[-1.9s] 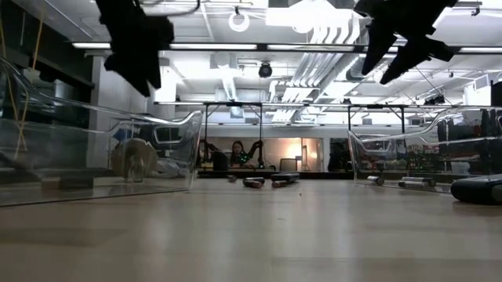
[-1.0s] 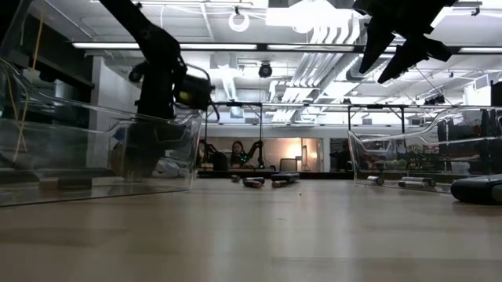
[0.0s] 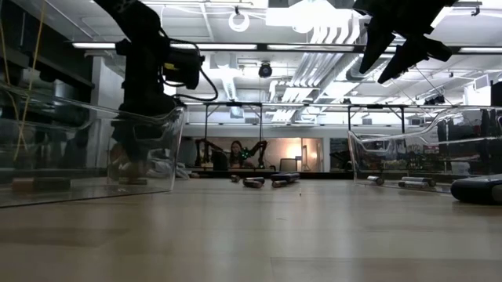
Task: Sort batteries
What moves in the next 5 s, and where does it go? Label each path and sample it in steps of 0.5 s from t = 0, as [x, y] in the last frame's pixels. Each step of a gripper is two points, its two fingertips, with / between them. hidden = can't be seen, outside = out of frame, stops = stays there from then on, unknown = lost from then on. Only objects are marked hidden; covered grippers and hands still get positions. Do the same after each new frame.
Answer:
clear plastic bin: [64, 144] [51, 128] [51, 104] [46, 112] [40, 136] [39, 141] stops
black and copper battery: [42, 185] [29, 184] [40, 182] [34, 183] [24, 185] [15, 187] [8, 188] [10, 188] stops
black and copper battery: [133, 182] [133, 182] [133, 182] [133, 182] [133, 182] [133, 182] [125, 169] [80, 103] [36, 37] [17, 176] [7, 204]
robot's left gripper: [136, 164]/[144, 162] [143, 173]/[149, 174] [135, 174]/[139, 176] [132, 174]/[137, 175] [139, 170]/[145, 169] [133, 174]/[136, 177] [126, 190]/[128, 191] [162, 144]/[162, 144] [62, 34]/[60, 32] [78, 50]/[49, 18] [228, 104]/[236, 97]
robot's right gripper: [361, 73]/[378, 83] [361, 73]/[378, 82] [361, 73]/[378, 83] [361, 73]/[378, 83] [360, 73]/[377, 82] [360, 73]/[377, 82] [360, 73]/[377, 82] [358, 71]/[375, 81] [358, 71]/[375, 81] [356, 69]/[373, 80] [318, 24]/[330, 43]

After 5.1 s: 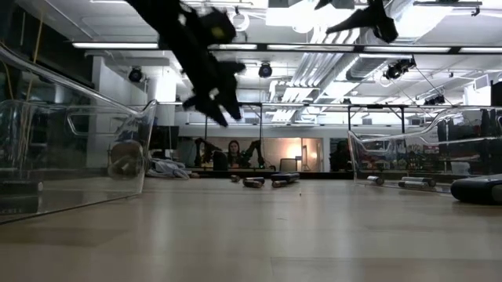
black and copper battery: [235, 179] [235, 177] [235, 175] [235, 174] [172, 98] [109, 91] [47, 189] stops
robot's left gripper: [228, 127]/[241, 120] [231, 174]/[247, 170] [232, 181]/[244, 178] [239, 174]/[242, 174] [214, 98]/[215, 97] [70, 37]/[68, 33] [84, 69]/[65, 37] [178, 34]/[180, 18] stops
robot's right gripper: [315, 11]/[325, 32] [314, 1]/[324, 24] [314, 1]/[323, 23] [314, 0]/[323, 23] outside/[322, 19] outside/[323, 18] outside/[300, 8] [252, 107]/[269, 125] [272, 155]/[292, 158] [275, 178]/[288, 179] [275, 187]/[289, 189]

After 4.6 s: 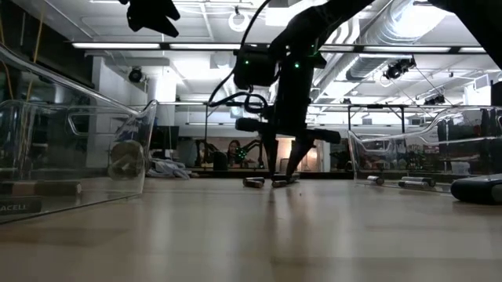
clear plastic bin: [39, 141] [39, 141] [39, 141] [39, 141] [39, 141] [39, 141] [39, 141] [39, 141] [61, 141] [105, 140] [116, 139]
black and copper battery: [11, 187] [11, 187] [11, 187] [11, 187] [11, 187] [11, 187] [11, 187] [11, 187] [42, 187] [116, 187] [137, 187]
black and copper battery: [5, 207] [5, 207] [5, 207] [5, 207] [5, 207] [5, 207] [5, 207] [5, 207] [47, 205] [126, 204] [146, 204]
black and copper battery: [47, 189] [47, 189] [47, 189] [47, 189] [47, 189] [49, 188] [50, 188] [50, 188] [78, 188] [140, 188] [158, 188]
black and copper battery: [280, 184] [283, 184] [279, 158] [216, 68] [131, 52] [93, 152] [80, 196] [84, 196] [105, 195] [160, 193] [195, 195]
robot's left gripper: [178, 35]/[180, 19] [177, 35]/[179, 18] [177, 31]/[180, 15] [175, 33]/[180, 20] [183, 24]/[190, 8] [186, 10]/outside [81, 19]/[81, 17] outside outside [96, 153]/[96, 153] [198, 85]/[198, 85]
robot's right gripper: [272, 177]/[286, 178] [275, 192]/[290, 193] [294, 166]/[295, 166] [198, 44]/[198, 44] [125, 49]/[125, 50] [118, 44]/[130, 80] [251, 59]/[253, 64] [297, 55]/[297, 55] [324, 64]/[324, 64] [395, 106]/[395, 106] [392, 91]/[392, 91]

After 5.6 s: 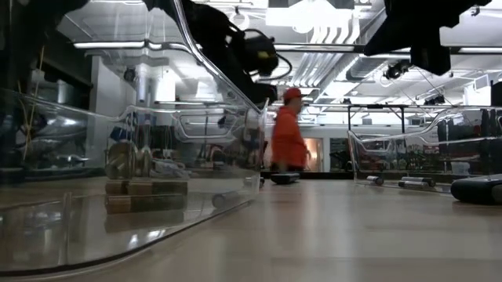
clear plastic bin: [116, 139] [116, 139] [116, 139] [117, 139] [118, 139] [119, 139] [119, 139] [119, 139] [119, 139] [126, 137] [133, 135]
black and copper battery: [146, 204] [146, 204] [146, 204] [147, 203] [148, 203] [150, 203] [150, 203] [150, 203] [150, 203] [163, 202] [180, 203]
black and copper battery: [227, 200] [227, 200] [227, 200] [228, 200] [228, 200] [229, 200] [229, 200] [229, 200] [229, 200] [231, 200] [239, 200]
black and copper battery: [255, 180] [253, 180] [237, 112] [199, 99] [153, 150] [117, 192] [119, 192] [121, 191] [122, 191] [134, 191] [142, 191]
brown tape roll: [126, 160] [126, 160] [126, 160] [126, 160] [126, 160] [126, 160] [126, 160] [126, 160] [126, 160] [129, 160] [138, 160]
coiled white cable: [167, 168] [167, 168] [167, 168] [167, 168] [167, 168] [167, 168] [167, 168] [167, 168] [167, 168] [170, 169] [178, 170]
robot's left gripper: [254, 153]/[261, 150] [249, 187]/[262, 186] [244, 138]/[245, 137] [114, 42]/[110, 37] [192, 69]/[176, 45] [195, 127]/[205, 122] [185, 150]/[192, 150] [174, 159]/[175, 159] [163, 154]/[163, 154] [148, 173]/[148, 173] [176, 175]/[176, 175]
robot's right gripper: [365, 54]/[365, 54] [366, 52]/[366, 52] [364, 52]/[364, 52] [365, 52]/[365, 52] [364, 55]/[364, 55] [360, 55]/[360, 55] [350, 58]/[350, 58] [349, 57]/[349, 57] [348, 57]/[348, 57] stops

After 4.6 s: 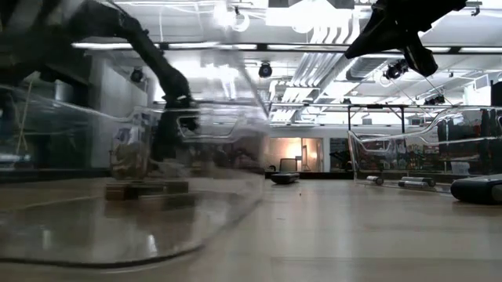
clear plastic bin: [128, 136] [134, 135] [140, 133] [147, 132] [147, 132] [162, 130] [170, 129] [171, 129] [172, 129] [177, 129] [179, 129]
black and copper battery: [140, 187] [144, 187] [149, 188] [153, 188] [153, 188] [156, 188] stops
black and copper battery: [166, 202] [184, 203] [202, 203] [220, 204] [220, 204] [232, 203] [239, 203] [241, 203] [241, 203] stops
black and copper battery: [159, 188] [164, 188] [170, 189] [175, 189] [175, 189] [179, 189] stops
black and copper battery: [231, 200] [241, 199] [250, 199] [260, 199] [260, 199] [265, 197] [271, 195] [275, 195] [275, 195] stops
black and copper battery: [136, 191] [143, 191] [149, 191] [155, 191] [155, 191] [164, 191] [168, 191] stops
brown tape roll: [130, 160] [140, 160] [150, 160] [160, 160] stops
coiled white cable: [170, 169] [180, 170] [190, 170] [200, 171] stops
robot's left gripper: [156, 174]/[156, 174] [177, 176]/[177, 176] [180, 175]/[180, 175] [203, 155]/[203, 155] [193, 143]/[193, 143] [188, 171]/[188, 171] [205, 159]/[205, 159] [199, 173]/[199, 173] [201, 176]/[201, 176] [214, 153]/[214, 153] [211, 144]/[211, 144]

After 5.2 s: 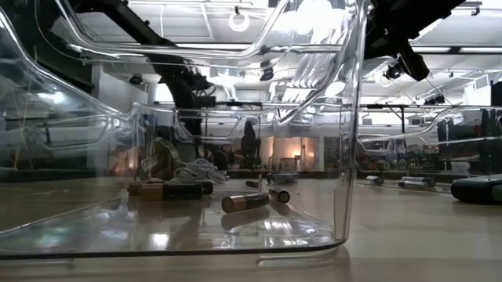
clear plastic bin: [180, 129] [180, 129] [190, 129] [194, 129] [196, 129] [196, 129] [196, 129] [205, 129] [214, 129] stops
black and copper battery: [246, 202] [246, 202] [251, 201] [252, 201] [253, 201] [253, 201] [253, 201] [259, 201] [265, 201] stops
black and copper battery: hidden hidden hidden hidden hidden hidden hidden hidden [231, 178] [238, 179] [243, 179]
brown tape roll: [160, 160] [160, 160] [160, 160] [160, 160] [160, 160] [160, 160] [160, 160] [158, 160] [149, 160] [134, 160] [130, 160]
coiled white cable: [200, 171] [200, 171] [200, 171] [200, 171] [200, 171] [200, 171] [200, 171] [198, 171] [186, 171] [166, 170] [158, 169]
robot's left gripper: [203, 144]/[203, 144] [194, 170]/[194, 170] [212, 167]/[212, 167] [212, 167]/[212, 167] [211, 169]/[211, 169] [210, 174]/[210, 174] [204, 179]/[204, 179] [218, 177]/[218, 177] [208, 180]/[208, 180] [191, 174]/[191, 174] [205, 144]/[205, 144]

